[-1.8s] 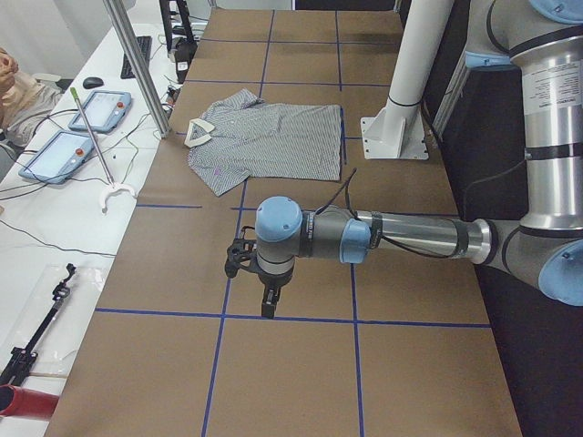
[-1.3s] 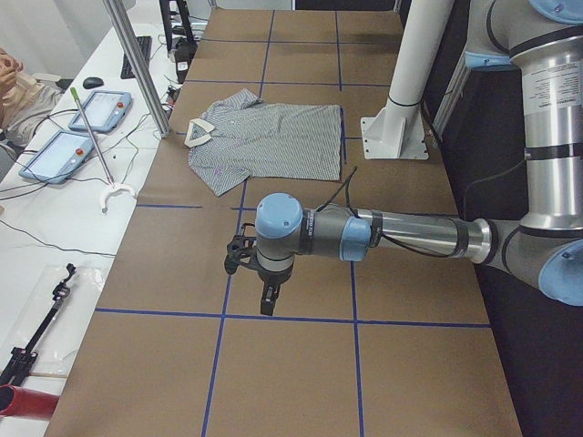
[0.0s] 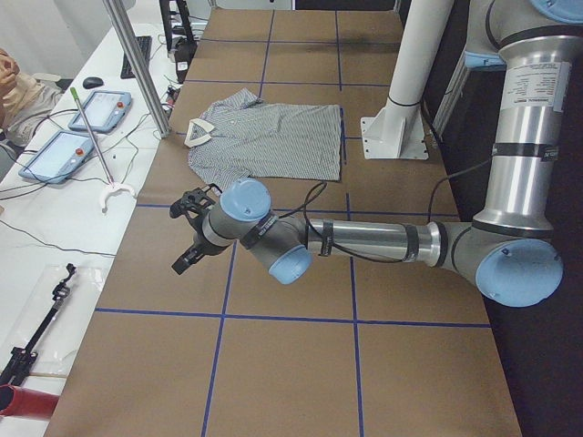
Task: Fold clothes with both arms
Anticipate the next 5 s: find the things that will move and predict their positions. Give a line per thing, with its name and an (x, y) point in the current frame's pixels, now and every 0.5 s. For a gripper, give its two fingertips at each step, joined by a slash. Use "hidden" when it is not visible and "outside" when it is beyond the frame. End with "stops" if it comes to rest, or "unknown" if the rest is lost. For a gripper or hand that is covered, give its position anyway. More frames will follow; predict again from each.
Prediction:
robot's left gripper: (181, 268)/(207, 247) (184, 260)/(207, 236) (186, 254)/(209, 231) stops
robot's right gripper: (271, 5)/outside (254, 30)/(252, 24) (240, 74)/(242, 69) (242, 90)/(243, 84) (243, 93)/(245, 87) (243, 93)/(245, 88) (244, 93)/(245, 89) (244, 91)/(244, 91) (240, 89)/(240, 89) (237, 96)/(237, 96) (237, 106)/(237, 106)

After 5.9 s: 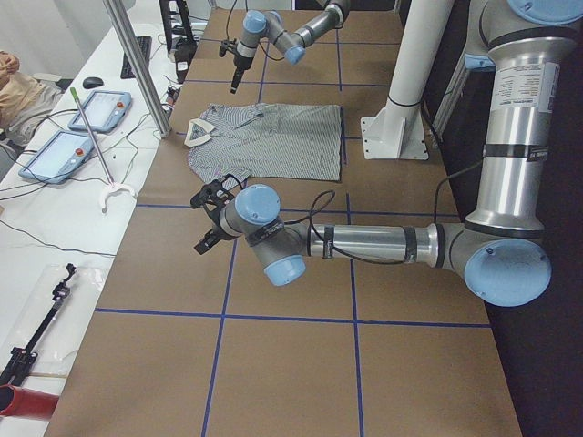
robot's left gripper: (201, 246)/(224, 225) (206, 223)/(222, 201) (208, 198)/(215, 181) (209, 194)/(214, 182) (212, 199)/(215, 188) (216, 198)/(219, 189) (218, 192)/(219, 190) (218, 176)/(218, 176) (222, 151)/(222, 150) (227, 149)/(228, 143) (240, 143)/(245, 128)
robot's right gripper: (233, 95)/(237, 84) (239, 55)/(239, 46) (253, 31)/(251, 25) (256, 28)/(253, 23) (256, 28)/(254, 23) (257, 28)/(254, 23) (257, 28)/(254, 23) (257, 29)/(255, 23) (257, 29)/(255, 23) (256, 28)/(254, 22) (259, 31)/(259, 28)

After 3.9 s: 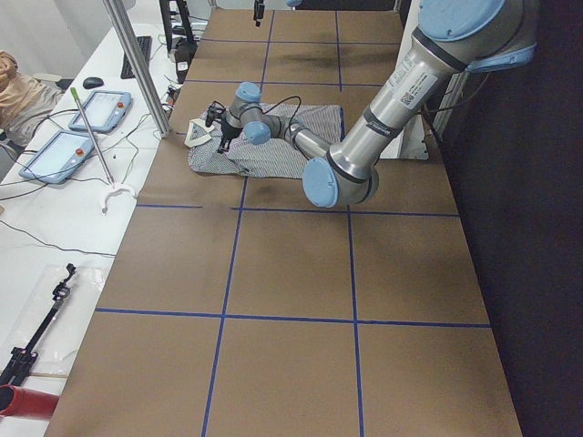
robot's left gripper: (221, 153)/(221, 153) (227, 149)/(227, 146) (237, 144)/(241, 130) (267, 140)/(272, 123) (303, 153)/(305, 135) (330, 171)/(328, 162) (334, 179)/(332, 169) (335, 181)/(333, 171) (336, 182)/(334, 172) (336, 182)/(334, 172) (335, 176)/(335, 175)
robot's right gripper: (257, 29)/(255, 23) (257, 28)/(255, 23) (257, 29)/(257, 25) (283, 48)/(284, 45) (318, 75)/(320, 70) (327, 84)/(330, 79) stops

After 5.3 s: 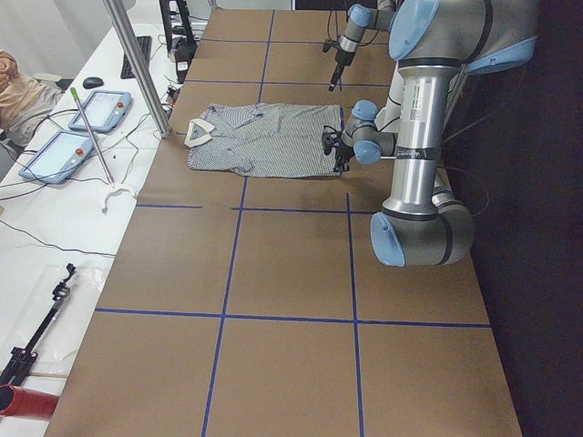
striped polo shirt: (264, 140) (264, 140) (264, 139) (264, 139) (269, 137) (277, 133) (285, 129) (279, 130) (272, 132) (268, 134) (266, 136)
robot's left gripper: (335, 171)/(335, 171) (336, 169)/(336, 168) (337, 167)/(337, 167) (338, 167)/(338, 166) (338, 167)/(338, 166) (340, 159)/(340, 159) (354, 123)/(354, 123) (318, 113)/(318, 112) (271, 122)/(271, 122) (242, 144)/(242, 143) (231, 160)/(232, 160)
robot's right gripper: (330, 92)/(333, 88) (333, 106)/(335, 100) (333, 108)/(336, 103) (332, 110)/(335, 105) (332, 109)/(333, 107) (334, 97)/(334, 97) (345, 57)/(345, 57) (327, 50)/(327, 50) (282, 60)/(282, 59) (249, 81)/(249, 81) (238, 91)/(238, 91)

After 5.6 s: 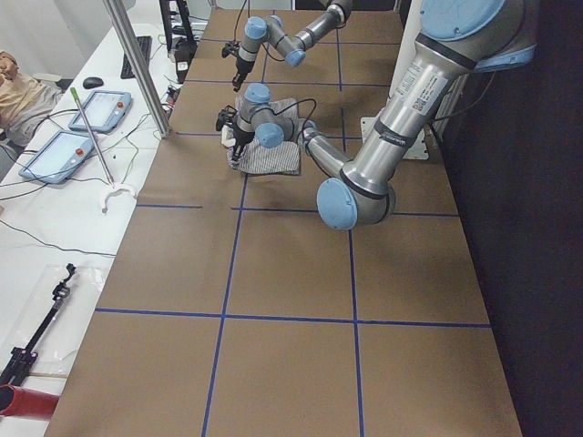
striped polo shirt: (264, 137) (264, 137) (264, 137) (264, 137) (264, 137) (262, 138) (260, 139) (255, 143) (244, 154) (234, 166) (233, 167)
robot's left gripper: (235, 161)/(235, 159) (236, 155)/(243, 142) (263, 166)/(269, 150) (286, 173)/(287, 163) (292, 174)/(293, 164) (300, 172)/(301, 166) (294, 169)/(294, 169) (260, 182)/(260, 182) (208, 198)/(208, 198) (181, 207)/(181, 206) (179, 208)/(189, 197)
robot's right gripper: (236, 92)/(237, 91) (235, 82)/(239, 74) (242, 74)/(245, 64) (243, 73)/(246, 64) (243, 73)/(246, 64) (244, 73)/(247, 64) (244, 73)/(247, 64) (244, 73)/(247, 64) (244, 74)/(247, 65) (244, 79)/(248, 70) (237, 99)/(245, 93)

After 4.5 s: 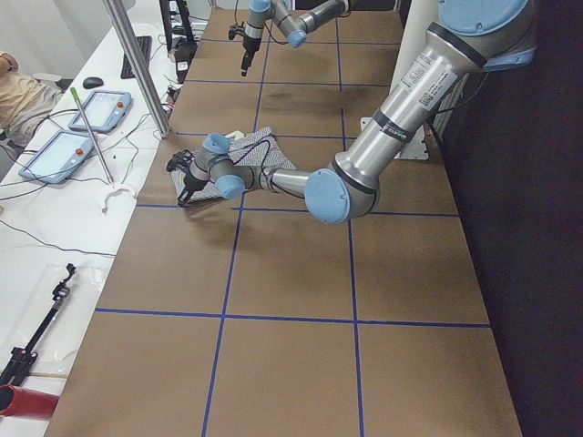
striped polo shirt: (234, 166) (233, 167) (232, 168) (233, 168) (233, 168) (234, 167) (239, 162) (250, 150) (262, 138) stops
robot's left gripper: (181, 206)/(181, 206) (179, 208)/(189, 198) (180, 207)/(193, 193) (180, 208)/(193, 194) (181, 209)/(194, 194) (181, 208)/(194, 194) (182, 206)/(195, 191) (184, 203)/(197, 189) (184, 202)/(197, 188) (187, 202)/(201, 187) (189, 202)/(202, 188)
robot's right gripper: (244, 78)/(248, 69) (237, 97)/(246, 91) (231, 122)/(240, 118) (233, 134)/(242, 130) (235, 136)/(242, 132) (234, 131)/(235, 131) (249, 122)/(250, 121) (279, 109)/(280, 109) (286, 109)/(289, 105) (293, 110)/(296, 98) (305, 119)/(303, 106)

